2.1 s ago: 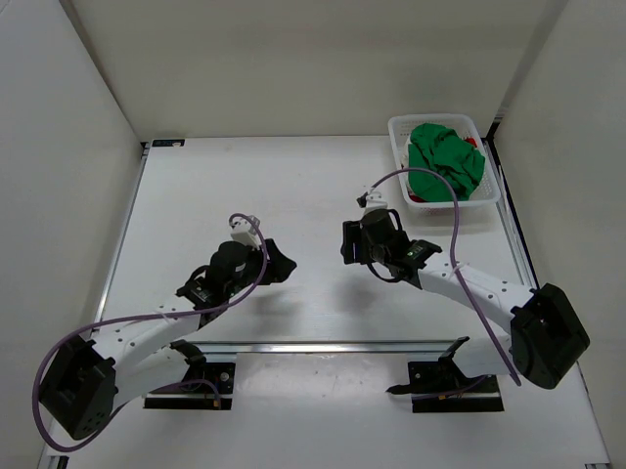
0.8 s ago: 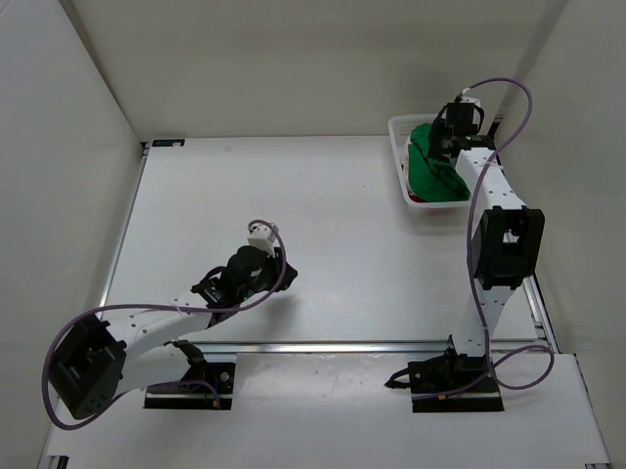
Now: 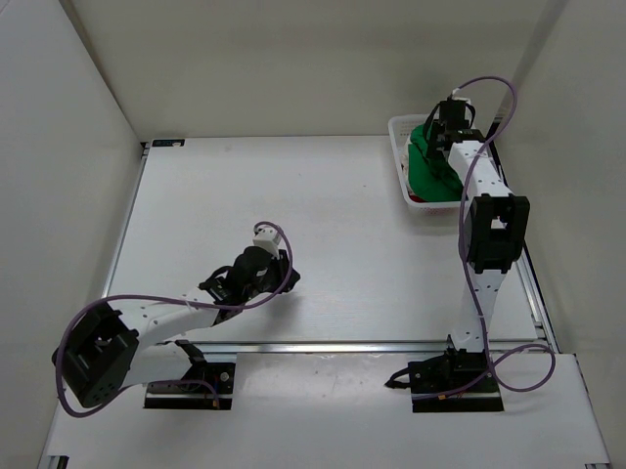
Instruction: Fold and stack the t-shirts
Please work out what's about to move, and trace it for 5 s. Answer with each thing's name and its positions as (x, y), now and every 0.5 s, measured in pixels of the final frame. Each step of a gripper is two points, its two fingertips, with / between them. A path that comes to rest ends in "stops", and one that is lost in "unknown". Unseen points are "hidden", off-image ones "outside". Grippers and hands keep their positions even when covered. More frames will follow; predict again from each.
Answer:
green t-shirt: (444, 162) (444, 162) (442, 163) (437, 157) (376, 186) (306, 271) (321, 265) (334, 219) (336, 212) stops
robot's left gripper: (292, 274)/(300, 275) (293, 274)/(301, 275) (294, 274)/(301, 275) (291, 268)/(299, 268) (259, 239)/(267, 238) (240, 247)/(251, 243) (236, 267)/(252, 262) (240, 240)/(255, 235) (227, 234)/(238, 228) (215, 224)/(226, 217) (215, 224)/(226, 218)
robot's right gripper: (437, 153)/(448, 155) (433, 155)/(442, 156) (442, 157)/(442, 157) (452, 118)/(452, 118) (351, 77)/(351, 77) (383, 172)/(383, 172) (376, 163)/(376, 163) (352, 112)/(360, 112) (287, 264)/(292, 260) (261, 272)/(267, 265) (264, 272)/(272, 265)

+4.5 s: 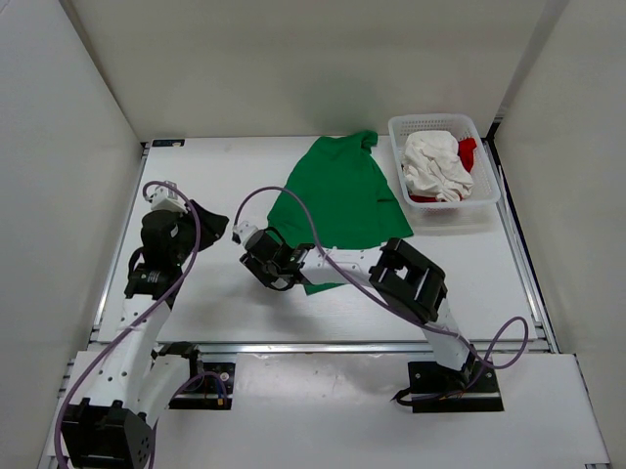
green t-shirt: (338, 206) (338, 208) (338, 210) (340, 212) (351, 215) (355, 215) (353, 211) (341, 206) (318, 243) (302, 236) (290, 206)
robot's left gripper: (215, 223)/(226, 217) (215, 224)/(226, 218) (216, 225)/(227, 219) (250, 244)/(262, 240) (289, 288)/(304, 288) (303, 290)/(316, 287) (304, 283)/(304, 283) (223, 152)/(223, 152) (155, 137)/(155, 137) (195, 162)/(195, 162) (132, 83)/(132, 83)
robot's right gripper: (260, 273)/(266, 266) (264, 272)/(272, 265) (267, 273)/(267, 272) (339, 184)/(339, 184) (406, 206)/(406, 206) (399, 211)/(399, 211) (396, 212)/(396, 212) (425, 148)/(425, 148) (410, 80)/(410, 80) (387, 86)/(387, 86) (418, 32)/(418, 32)

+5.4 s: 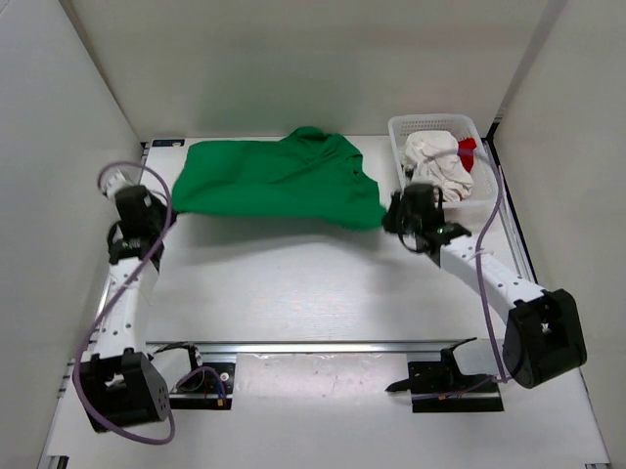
green t-shirt: (280, 181) (296, 217) (296, 218) (294, 211) (293, 206) (293, 205) (293, 205) (293, 205) (294, 205) (300, 227) (307, 233)
robot's left gripper: (169, 210)/(169, 210) (187, 264)/(187, 264) (189, 263)/(189, 263) (183, 256)/(183, 256) (181, 245)/(181, 245) (178, 241)/(182, 234) (195, 273)/(200, 264) (202, 268)/(203, 267) (201, 261)/(201, 261) (195, 278)/(195, 278) (196, 281)/(201, 276)
robot's right gripper: (384, 218)/(384, 218) (390, 285)/(390, 285) (391, 256)/(391, 256) (374, 207)/(374, 207) (370, 180)/(370, 180) (367, 177)/(375, 180) (397, 234)/(403, 237) (391, 231)/(394, 232) (394, 234)/(394, 234) (404, 280)/(404, 280) (407, 274)/(413, 278)

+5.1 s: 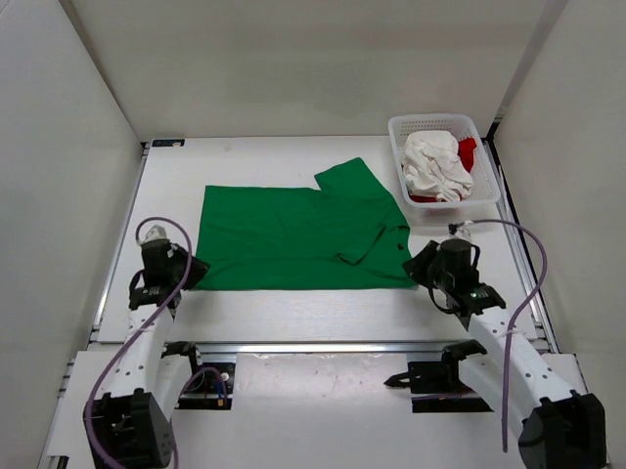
green t-shirt: (308, 234) (308, 234) (308, 234) (308, 234) (308, 234) (308, 234) (305, 244) (301, 256) stops
robot's left gripper: (206, 267)/(208, 265) (264, 262)/(265, 262) (261, 272)/(262, 272) (259, 272)/(260, 272) (265, 269)/(266, 269) (281, 265)/(282, 265) (265, 294)/(267, 294) (235, 236)/(239, 233) (198, 215)/(203, 210) (190, 213)/(197, 206) (190, 213)/(198, 205)
robot's right gripper: (403, 266)/(404, 266) (361, 252)/(367, 254) (354, 257)/(360, 259) (347, 245)/(347, 245) (324, 217)/(329, 218) (347, 268)/(347, 268) (345, 289)/(345, 289) (337, 251)/(337, 251) (335, 289)/(335, 289) stops

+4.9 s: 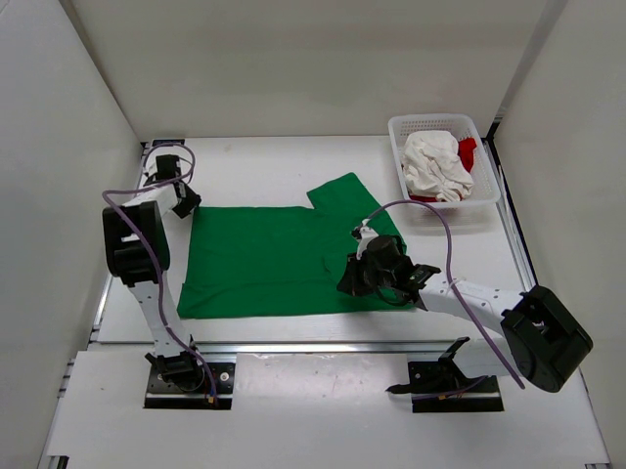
green t-shirt: (301, 256) (301, 256) (301, 256) (301, 256) (301, 256) (301, 256) (301, 256) (300, 258) (298, 267) (298, 275) (299, 276)
robot's left gripper: (189, 212)/(196, 205) (192, 211)/(199, 205) (197, 208)/(197, 208) (205, 206)/(205, 206) (209, 208)/(209, 208) (210, 208)/(210, 208) (210, 208)/(210, 208) (201, 208)/(201, 208) (192, 227)/(192, 227) (185, 238)/(185, 238) (178, 255)/(183, 247)
robot's right gripper: (337, 287)/(337, 287) (336, 286)/(337, 286) (329, 244)/(333, 243) (347, 169)/(354, 170) (351, 166)/(360, 167) (347, 172)/(351, 173) (352, 176)/(352, 176) (358, 163)/(358, 163) (383, 227)/(383, 227) (397, 255)/(397, 255) (395, 282)/(402, 284)

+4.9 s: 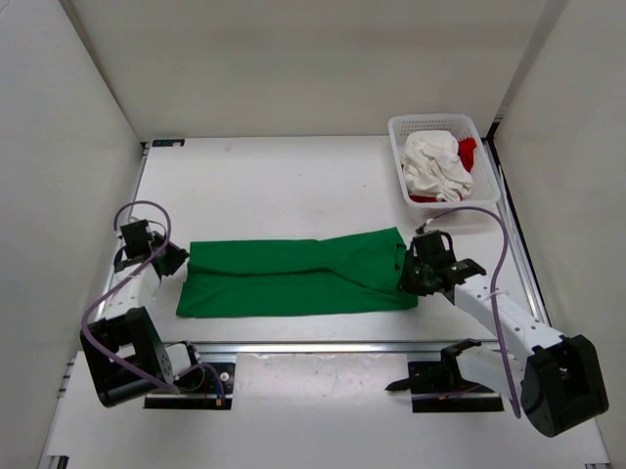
robot's left gripper: (182, 260)/(186, 253) (210, 233)/(216, 227) (244, 260)/(250, 256) (244, 262)/(250, 258) (248, 264)/(253, 261) (249, 264)/(255, 261) (252, 264)/(257, 261) (254, 265)/(259, 262) (250, 260)/(255, 257) (264, 252)/(269, 248) (239, 263)/(242, 258)
robot's right gripper: (397, 287)/(400, 287) (364, 249)/(365, 249) (343, 255)/(350, 254) (340, 265)/(348, 264) (347, 263)/(348, 263) (339, 286)/(339, 286) (347, 272)/(348, 272) (350, 271)/(350, 271) (333, 302)/(335, 301) (376, 248)/(376, 248) (395, 247)/(395, 247)

